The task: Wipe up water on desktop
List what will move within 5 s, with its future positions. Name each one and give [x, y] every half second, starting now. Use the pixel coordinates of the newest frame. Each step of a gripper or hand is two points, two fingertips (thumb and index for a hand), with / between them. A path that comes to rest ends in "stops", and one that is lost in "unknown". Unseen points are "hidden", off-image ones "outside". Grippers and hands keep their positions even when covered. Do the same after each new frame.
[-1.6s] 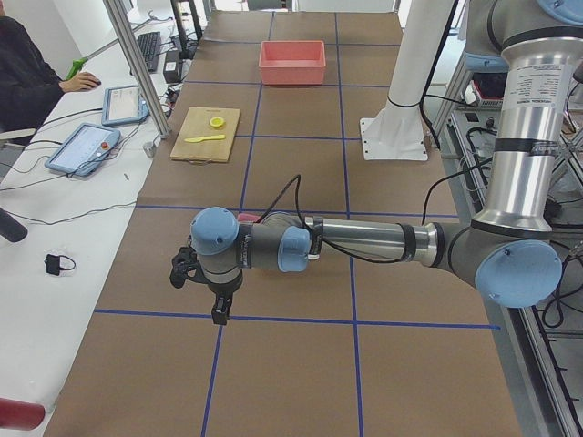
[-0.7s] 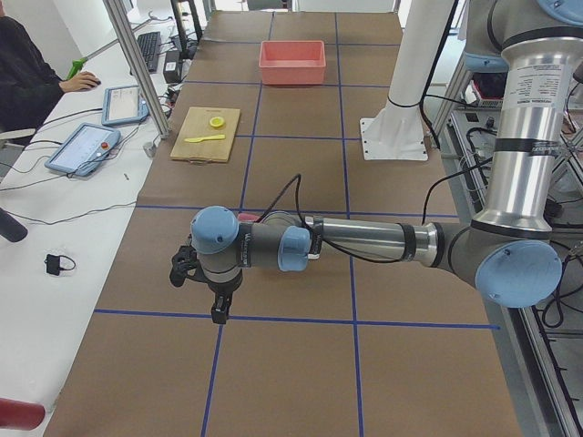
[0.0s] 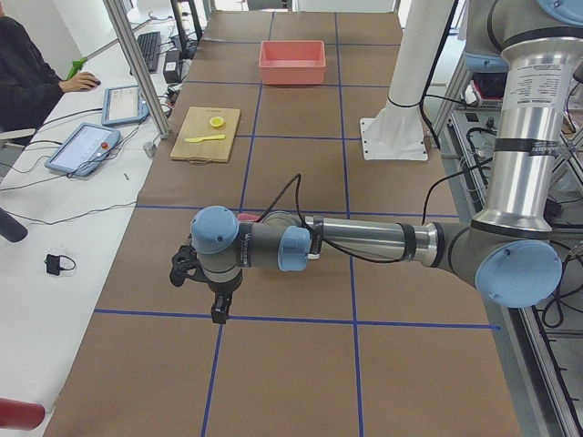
robot's left gripper: [225, 316]/[233, 282] [225, 315]/[233, 281] [220, 297]/[229, 264] [217, 261]/[223, 231] [226, 245]/[226, 217] [240, 233]/[239, 207] [244, 236]/[242, 210] [247, 236]/[246, 220] [248, 230]/[248, 228] [245, 225]/[244, 223] [233, 216]/[233, 215]

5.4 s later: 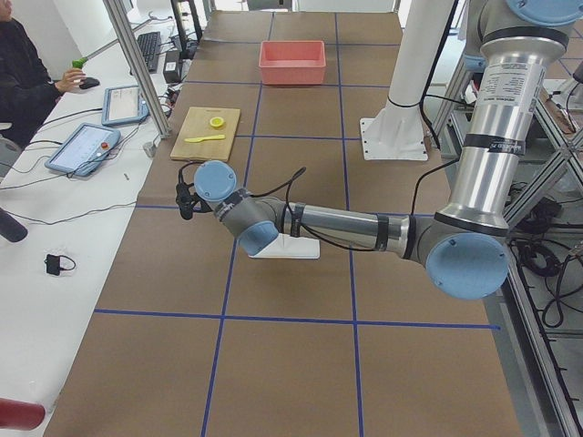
pink cloth: hidden hidden [213, 139] [233, 120] [247, 109] [258, 104] [269, 99] [275, 97] [279, 96] stops
human hand on the right: [81, 70]/[87, 76] [62, 81]/[64, 89] [50, 89]/[48, 99] [51, 90]/[50, 100] [52, 92]/[50, 102] [51, 94]/[49, 105] stops
human hand on the left: outside outside [44, 102]/[53, 108] [45, 104]/[54, 109] [44, 105]/[52, 110] [42, 106]/[50, 111] [40, 106]/[48, 113] [32, 109]/[40, 115] [23, 112]/[31, 117] [25, 106]/[33, 112] [29, 103]/[37, 108]
robot's left gripper: [217, 188]/[217, 186] [206, 153]/[205, 151] [216, 134]/[215, 133] [228, 112]/[227, 111] [239, 97]/[238, 97] [251, 97]/[250, 96] [264, 92]/[263, 91] [272, 88]/[271, 87] [275, 90]/[274, 89] [275, 92]/[272, 90] [273, 99]/[258, 86]
robot's right gripper: [281, 4]/outside [276, 13]/[272, 6] [259, 14]/[253, 8] [260, 30]/[250, 24] [276, 62]/[264, 54] [288, 79]/[275, 70] [290, 82]/[277, 73] [290, 84]/[279, 77] [286, 84]/[282, 81] stops

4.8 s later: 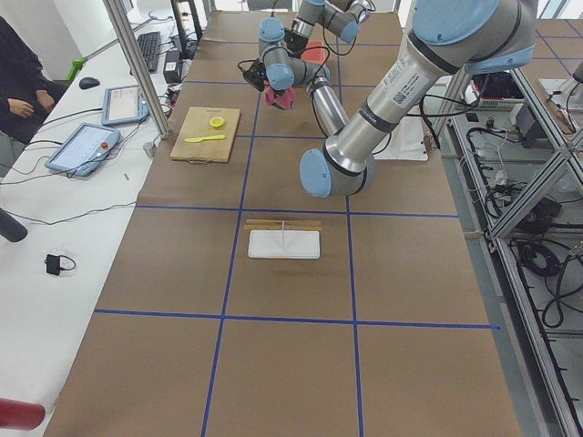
pink cloth: [280, 96] hidden hidden hidden hidden hidden hidden [322, 117] [310, 113] [292, 108] [275, 102]
human hand on the left: [26, 103]/[34, 108] [35, 103]/[42, 108] [44, 104]/[51, 108] stops
robot's left gripper: [275, 97]/[264, 88] [266, 111]/[255, 93] [248, 137]/[247, 117] [246, 157]/[245, 136] [244, 170]/[242, 149] [238, 180]/[239, 160] [228, 192]/[230, 171] [225, 199]/[227, 178] stops
robot's right gripper: [283, 82]/[283, 82] [279, 79]/[278, 78] [272, 72]/[271, 71] [269, 75]/[268, 74] [274, 87]/[274, 87] [290, 102]/[290, 101] [315, 111]/[315, 111] [329, 108]/[328, 108] [313, 108]/[313, 108] [292, 106]/[291, 105] [270, 95]/[269, 94]

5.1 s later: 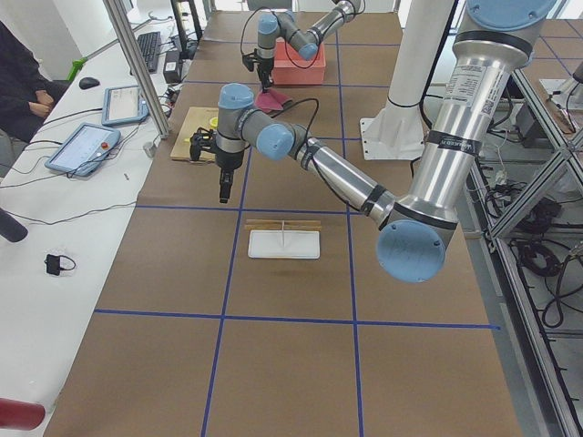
pink cloth: [271, 100] [273, 99] [294, 101] [313, 103] [324, 104] [301, 102] [278, 100] [274, 83] [276, 61] [278, 40] [283, 38]
robot's right gripper: [266, 92]/[265, 91] [266, 93]/[265, 92] [287, 97]/[287, 96] [317, 96]/[316, 95] [317, 101]/[317, 101] [288, 99]/[288, 99] [268, 92]/[268, 91] [254, 74]/[253, 73] [249, 37]/[249, 37] [272, 19]/[271, 18] [293, 25]/[292, 25]

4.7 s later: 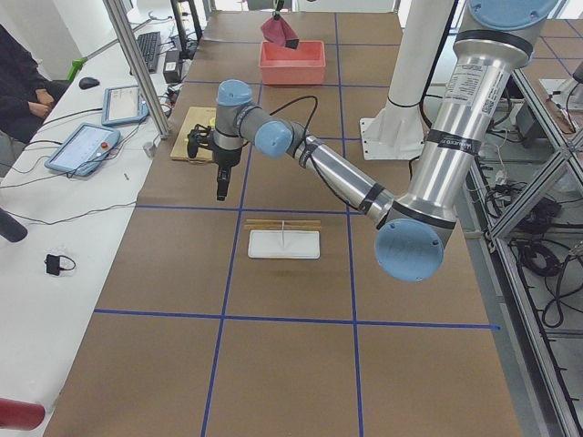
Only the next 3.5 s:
pink cloth: [279, 32] [285, 42] [291, 53] [297, 63] stops
robot's left gripper: [221, 199]/[224, 179] [222, 197]/[224, 176] [222, 198]/[224, 178] [223, 209]/[227, 187] [233, 258]/[240, 233] [244, 310]/[249, 279] [250, 321]/[255, 289] [255, 325]/[259, 292]
robot's right gripper: [282, 21]/[282, 21] [295, 28]/[295, 27] [299, 31]/[297, 26] [290, 23]/[289, 16] [289, 18]/[288, 11] [291, 19]/[291, 12] [289, 11]/[291, 4] [289, 8]/outside

